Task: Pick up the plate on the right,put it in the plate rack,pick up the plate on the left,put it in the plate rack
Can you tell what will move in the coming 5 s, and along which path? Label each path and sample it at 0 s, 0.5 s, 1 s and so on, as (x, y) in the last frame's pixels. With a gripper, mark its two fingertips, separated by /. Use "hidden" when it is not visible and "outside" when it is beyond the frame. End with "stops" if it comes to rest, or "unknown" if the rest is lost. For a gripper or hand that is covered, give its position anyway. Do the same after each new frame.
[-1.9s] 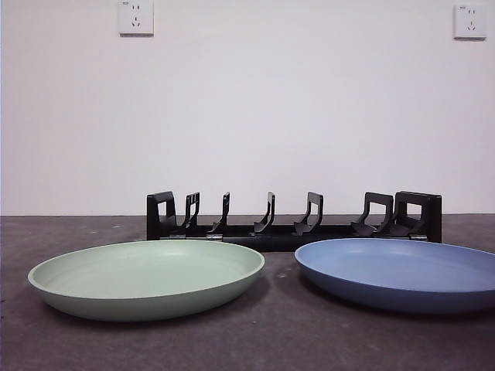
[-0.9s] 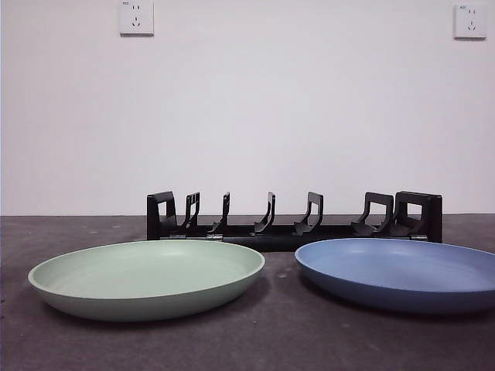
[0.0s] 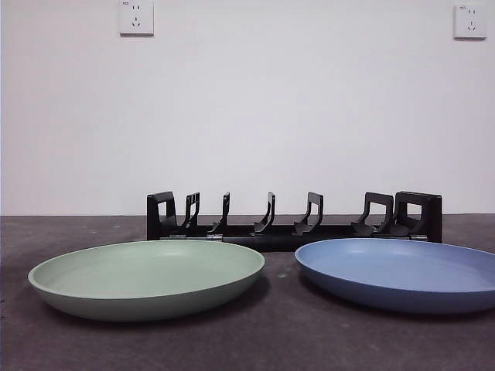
blue plate: (405, 275) (405, 275) (405, 275) (405, 275) (405, 275) (405, 275) (410, 277) (401, 200) (348, 12) hidden (271, 0)
right gripper: outside outside outside (481, 7)/(493, 8) (459, 209)/(493, 210) (462, 255)/(493, 258) (484, 274)/(493, 277) (473, 186)/(481, 191) outside outside outside

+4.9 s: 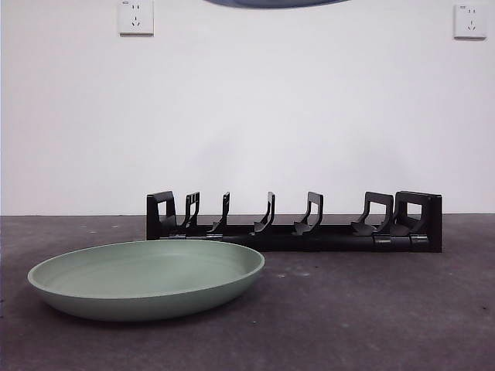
blue plate: (276, 0) (249, 1) (228, 7) (221, 34) (228, 100) (215, 156) (213, 172) (217, 176) stops
left gripper: outside outside outside outside (242, 71)/(242, 66) (233, 132)/(233, 127) (231, 149)/(232, 145) (215, 159)/(238, 152) (206, 105)/(232, 95) outside outside

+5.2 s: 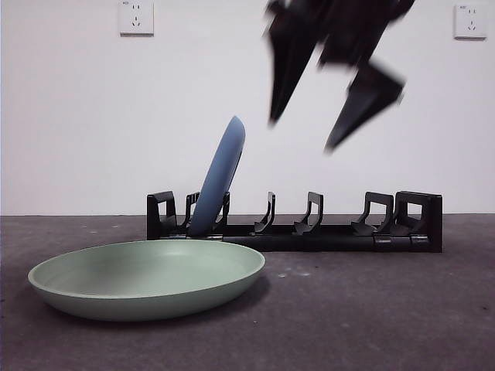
green plate: (146, 280) (146, 280) (146, 280) (140, 281) (145, 211) (158, 63) (160, 13) (156, 13) (166, 14) (205, 23) (307, 2)
left gripper: outside outside outside outside outside (23, 22)/(28, 0) (82, 48)/(84, 2) (98, 32)/(99, 12) (110, 21)/(112, 13) (129, 28)/(130, 21) outside
right gripper: (272, 124)/(328, 151) (225, 247)/(285, 255) (239, 267)/(274, 269) (241, 264)/(254, 265) (249, 189)/(254, 189) (257, 55)/(263, 57) (249, 26)/(255, 30) (245, 33)/(259, 42) (236, 23)/(264, 46) outside outside

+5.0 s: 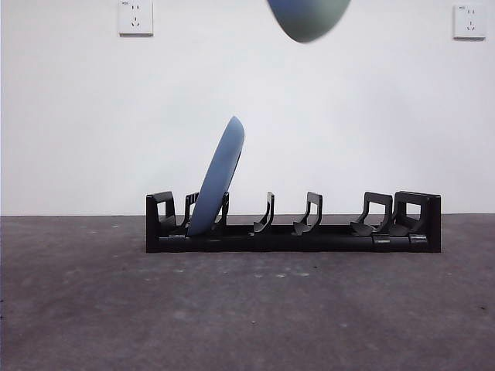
green plate: (308, 0) (296, 48) (304, 79) (297, 122) (289, 165) (290, 180) (305, 182) (311, 183) stops
left gripper: outside (308, 34)/(311, 29) (317, 58)/(320, 54) (310, 106)/(314, 102) (300, 152)/(305, 149) (303, 166)/(312, 162) (312, 146)/(341, 142) outside outside outside outside

